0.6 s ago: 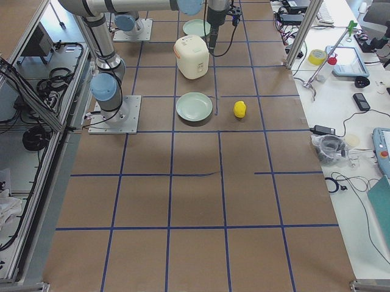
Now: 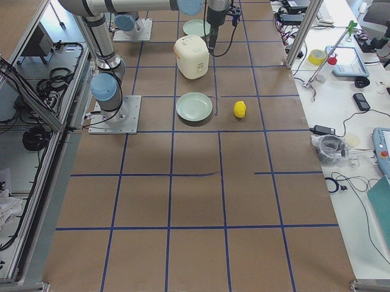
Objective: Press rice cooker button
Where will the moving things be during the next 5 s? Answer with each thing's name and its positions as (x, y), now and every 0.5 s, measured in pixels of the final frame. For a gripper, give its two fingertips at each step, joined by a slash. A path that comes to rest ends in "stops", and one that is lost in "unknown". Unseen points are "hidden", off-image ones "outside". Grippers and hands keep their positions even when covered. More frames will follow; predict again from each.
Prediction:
black robot gripper: (211, 52)/(212, 52) (211, 53)/(212, 53) (211, 54)/(212, 54) (211, 54)/(212, 54) (210, 51)/(211, 51) (207, 46)/(208, 46) (202, 45)/(203, 45) (199, 46)/(200, 46) (197, 47)/(198, 47) stops

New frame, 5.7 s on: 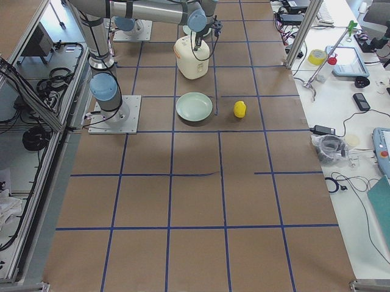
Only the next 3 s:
cream rice cooker: (192, 57) (192, 56) (192, 55) (191, 51) (191, 47) stops
black robot gripper: (195, 50)/(196, 50) (198, 45)/(199, 45) (201, 40)/(203, 40) (207, 39)/(208, 39) (212, 43)/(213, 43) (214, 49)/(215, 49) (215, 54)/(216, 54)

